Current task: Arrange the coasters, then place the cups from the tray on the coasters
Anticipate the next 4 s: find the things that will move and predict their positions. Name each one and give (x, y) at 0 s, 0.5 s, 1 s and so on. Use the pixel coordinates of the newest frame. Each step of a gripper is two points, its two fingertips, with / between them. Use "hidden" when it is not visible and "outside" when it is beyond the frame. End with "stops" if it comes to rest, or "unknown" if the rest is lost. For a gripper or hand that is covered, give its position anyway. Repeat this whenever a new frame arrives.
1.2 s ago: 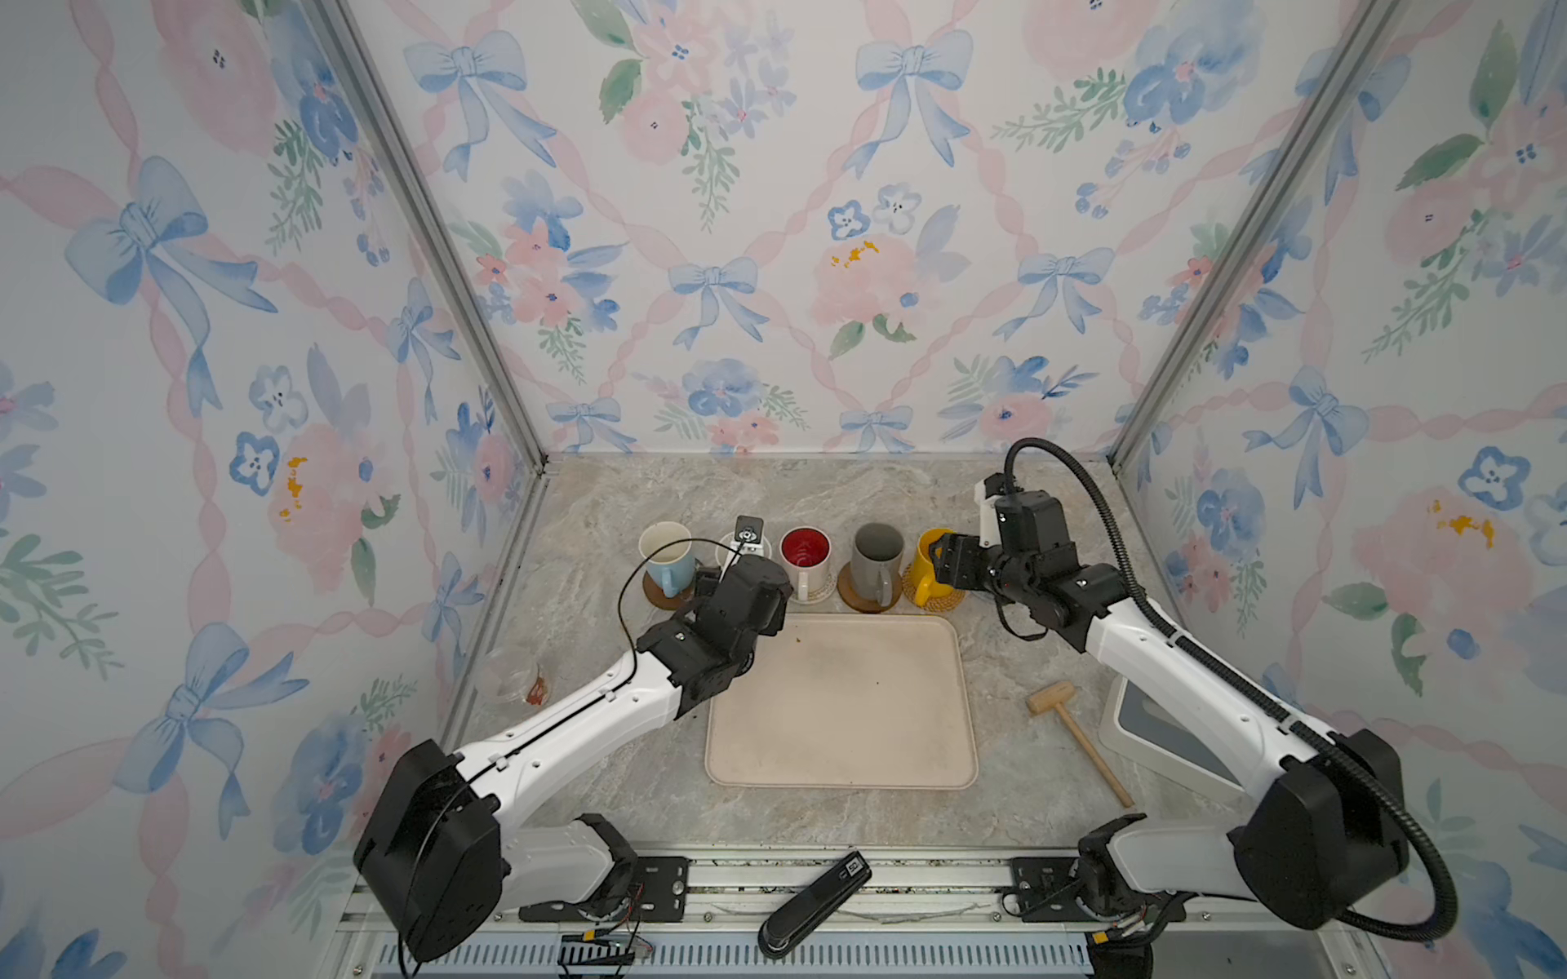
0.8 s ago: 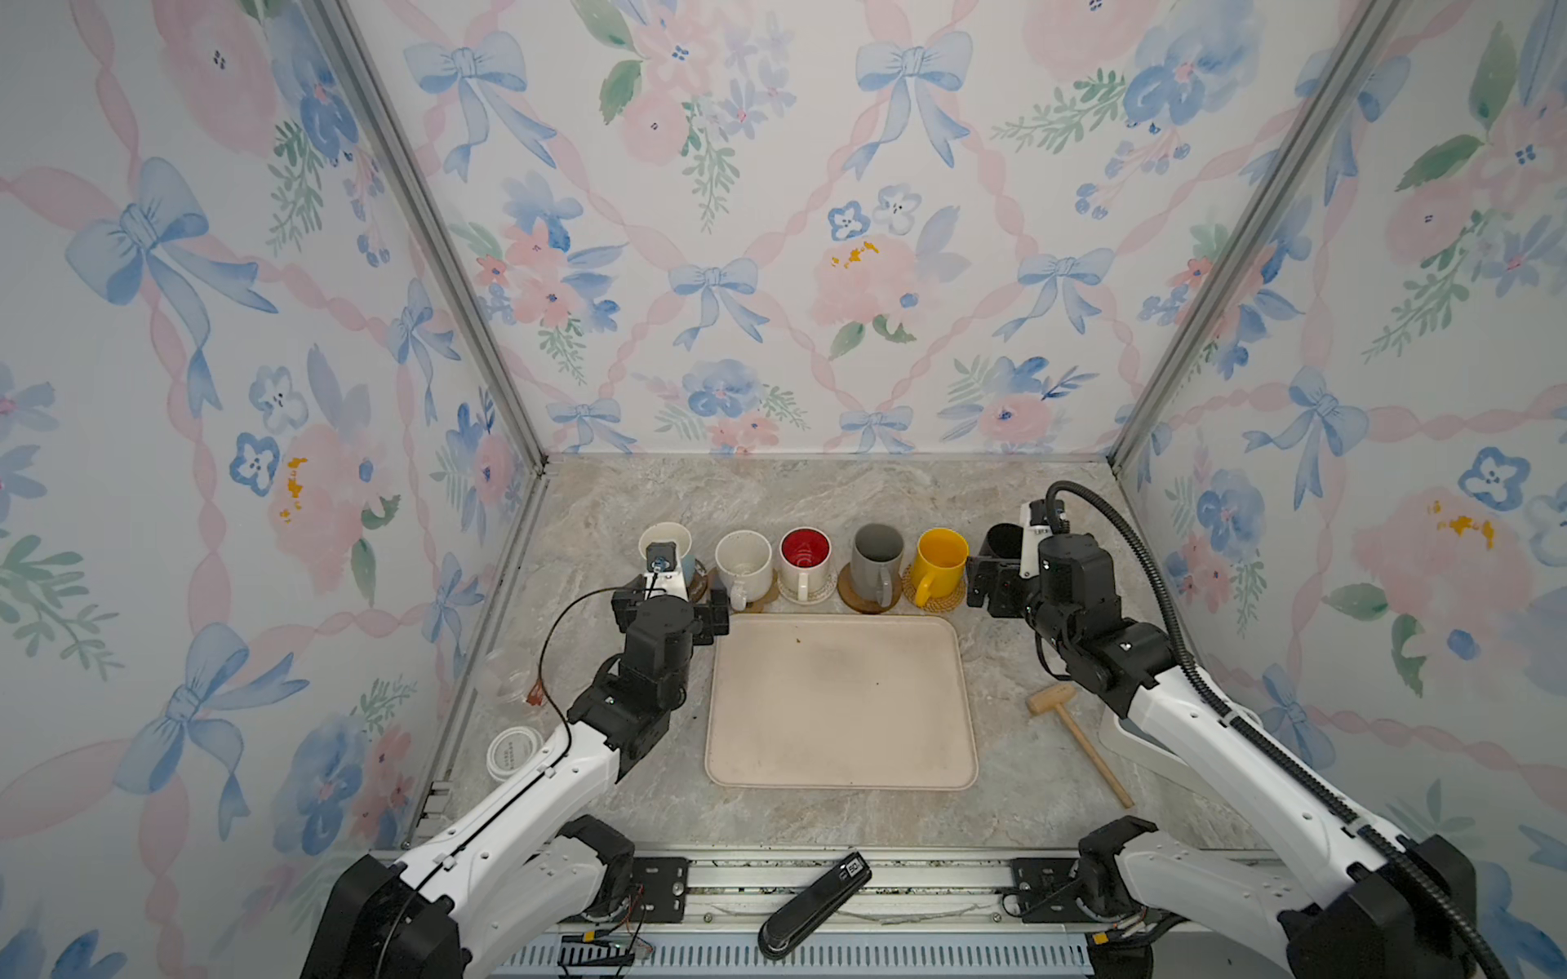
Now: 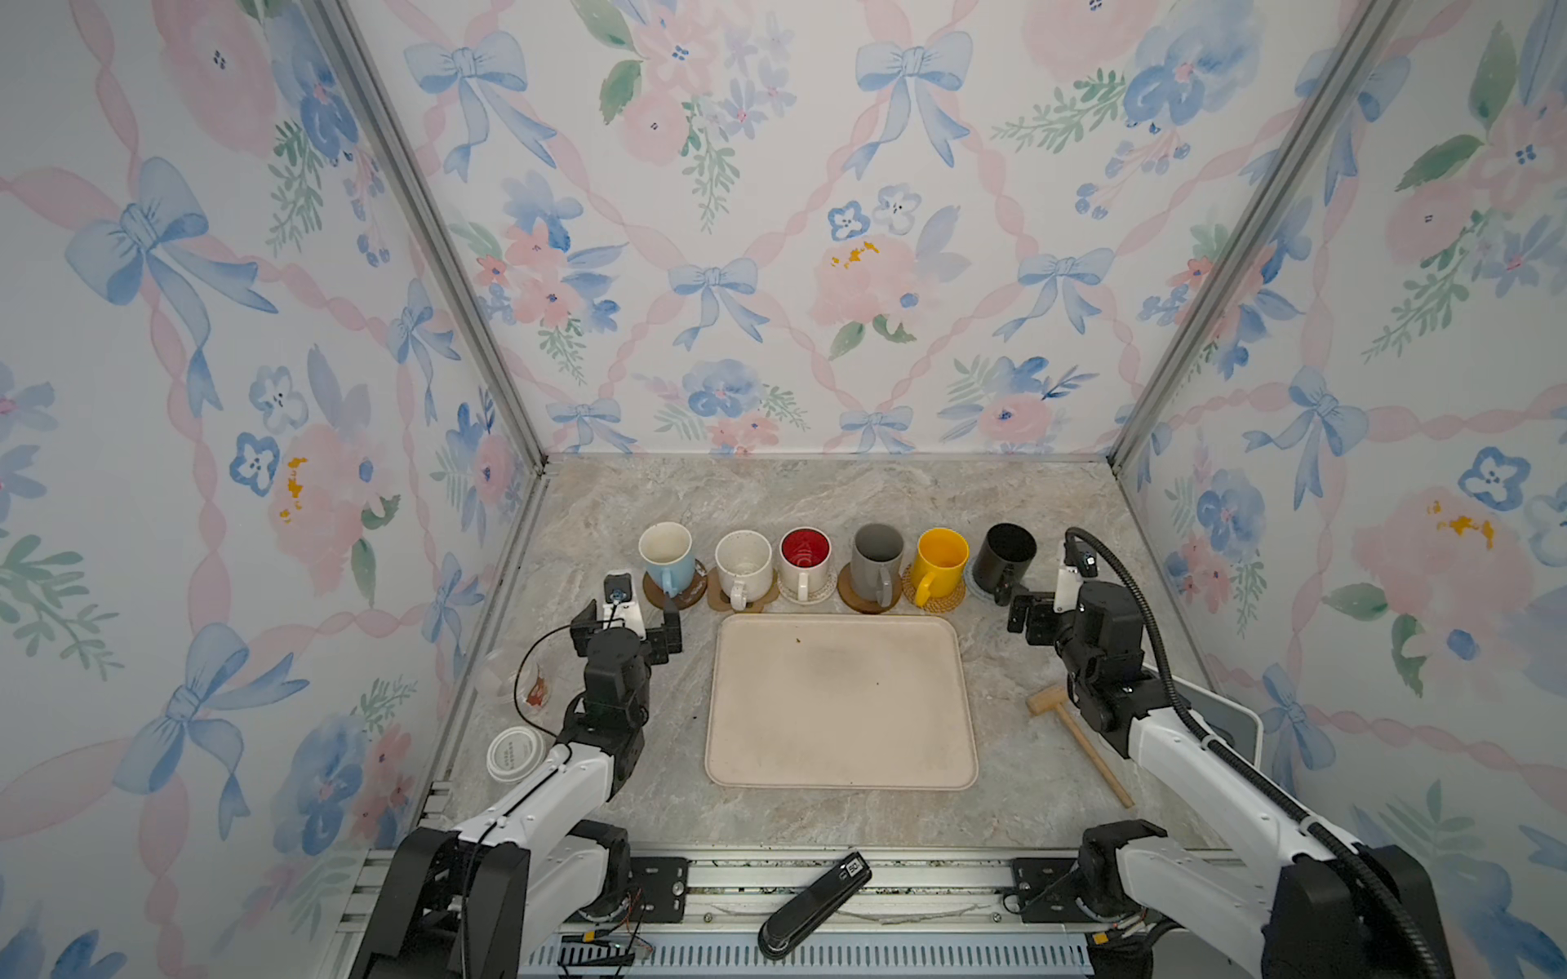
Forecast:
robot's left gripper: (601, 602)/(664, 597) (606, 613)/(668, 612) (607, 603)/(669, 602) (608, 609)/(670, 609) (612, 609)/(674, 611) (618, 610)/(679, 615) stops

